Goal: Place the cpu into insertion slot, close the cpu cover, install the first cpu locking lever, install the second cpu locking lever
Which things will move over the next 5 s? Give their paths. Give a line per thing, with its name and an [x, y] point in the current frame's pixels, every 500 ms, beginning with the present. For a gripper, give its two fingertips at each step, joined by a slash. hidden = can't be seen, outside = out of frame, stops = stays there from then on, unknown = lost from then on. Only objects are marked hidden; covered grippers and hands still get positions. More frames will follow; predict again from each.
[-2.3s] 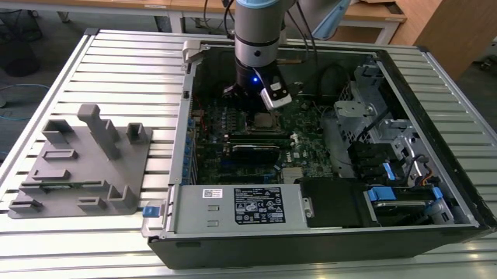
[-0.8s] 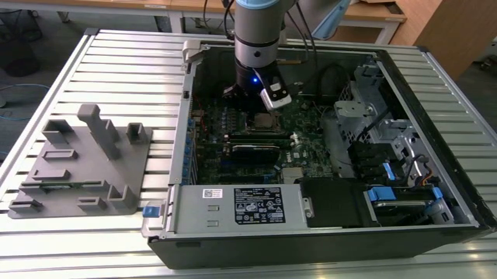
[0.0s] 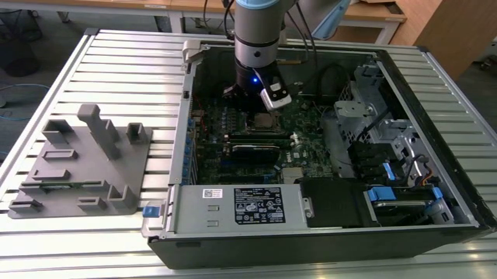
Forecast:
gripper: [251, 129]/[251, 129] [252, 128]/[252, 128] [252, 126]/[252, 126] [252, 123]/[252, 123] [252, 120]/[252, 120] [253, 120]/[253, 120] [258, 120]/[258, 120] [264, 120]/[264, 120] stops

